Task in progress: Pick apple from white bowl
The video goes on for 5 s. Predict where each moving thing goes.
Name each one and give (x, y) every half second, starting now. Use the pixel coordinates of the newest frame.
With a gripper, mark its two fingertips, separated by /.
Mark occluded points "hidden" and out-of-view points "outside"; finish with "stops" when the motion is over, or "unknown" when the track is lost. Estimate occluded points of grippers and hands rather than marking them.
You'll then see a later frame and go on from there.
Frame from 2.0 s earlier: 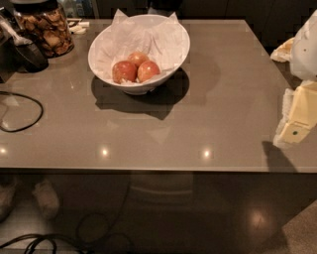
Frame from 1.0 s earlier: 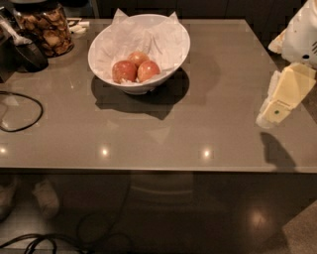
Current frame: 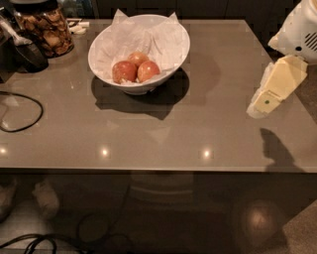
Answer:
robot gripper: (254, 115)/(269, 44) (225, 93)/(248, 29) (214, 86)/(240, 25) (201, 75)/(229, 19) (190, 65)/(219, 13) (184, 62)/(214, 12) (178, 59)/(209, 11) (172, 59)/(202, 12) (169, 57)/(198, 12) (165, 55)/(194, 12) (161, 55)/(189, 13)

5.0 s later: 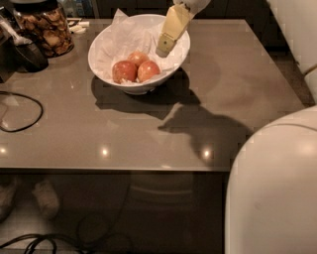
robot gripper: (161, 55)/(189, 13) (157, 56)/(185, 17) (153, 58)/(180, 21) (151, 59)/(178, 24) (149, 60)/(175, 27) (148, 61)/(173, 30) (147, 63)/(171, 33) (146, 64)/(169, 36) (144, 66)/(168, 38) (143, 68)/(167, 41) (143, 69)/(166, 43)

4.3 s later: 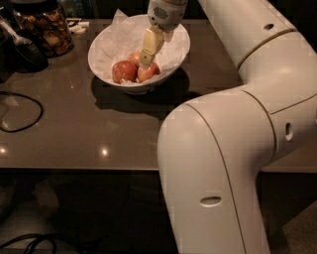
robot gripper: (144, 67)/(167, 40) (143, 69)/(166, 42) (142, 70)/(165, 45) (142, 72)/(164, 47) (141, 73)/(163, 50) (141, 75)/(162, 53) (140, 76)/(161, 55) (140, 77)/(161, 56) (139, 79)/(160, 58) stops

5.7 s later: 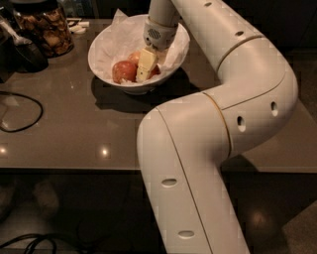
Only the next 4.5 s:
red apple: (149, 72) (149, 72) (149, 72) (149, 72) (149, 71) (149, 71) (152, 65) (158, 57) (158, 48) (155, 38)
robot gripper: (141, 81)/(160, 63) (141, 82)/(160, 64) (142, 82)/(158, 66) (143, 81)/(156, 67) (143, 80)/(155, 67) (144, 79)/(155, 66) (147, 75)/(158, 60) (153, 67)/(164, 52) (154, 60)/(163, 43) (151, 52)/(160, 33)

